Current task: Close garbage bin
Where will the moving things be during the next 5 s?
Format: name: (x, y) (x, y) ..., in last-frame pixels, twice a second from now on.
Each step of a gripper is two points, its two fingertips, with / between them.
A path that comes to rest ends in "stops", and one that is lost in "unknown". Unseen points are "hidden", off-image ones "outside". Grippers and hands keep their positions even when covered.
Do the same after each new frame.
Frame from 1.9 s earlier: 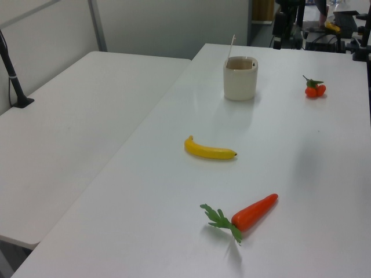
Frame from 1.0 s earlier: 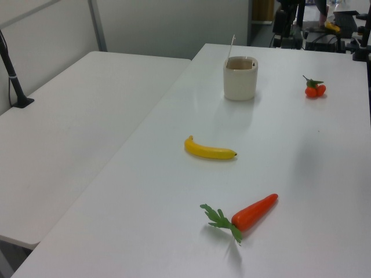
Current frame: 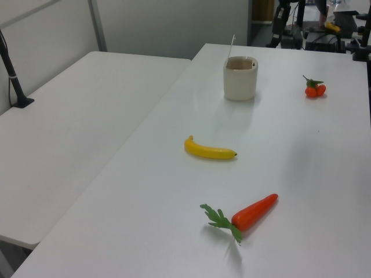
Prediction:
white garbage bin lid: (230, 50) (230, 50) (230, 50) (230, 50) (230, 50) (230, 50) (230, 50) (230, 50) (231, 51) (234, 52) (237, 56)
gripper: (276, 43)/(275, 45) (274, 45)/(274, 45) (269, 43)/(269, 43) (250, 31)/(250, 31) (236, 21)/(236, 21) (227, 30)/(227, 30) (226, 34)/(226, 34) (229, 35)/(229, 35) (231, 39)/(230, 39) (233, 44)/(233, 44) (240, 50)/(240, 50)

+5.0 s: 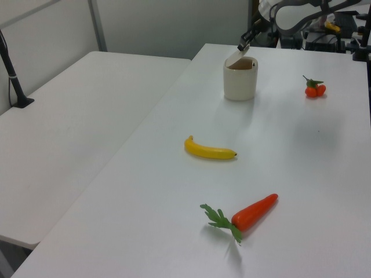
white garbage bin lid: (237, 56) (240, 62) stops
gripper: (240, 49)/(240, 49) (246, 56)/(246, 56) (249, 61)/(249, 61) (249, 61)/(249, 61) (249, 62)/(249, 62) (251, 55)/(250, 55) (261, 42)/(261, 42) (271, 35)/(271, 35) (272, 37)/(272, 37) (279, 40)/(274, 46) (279, 39)/(274, 48)

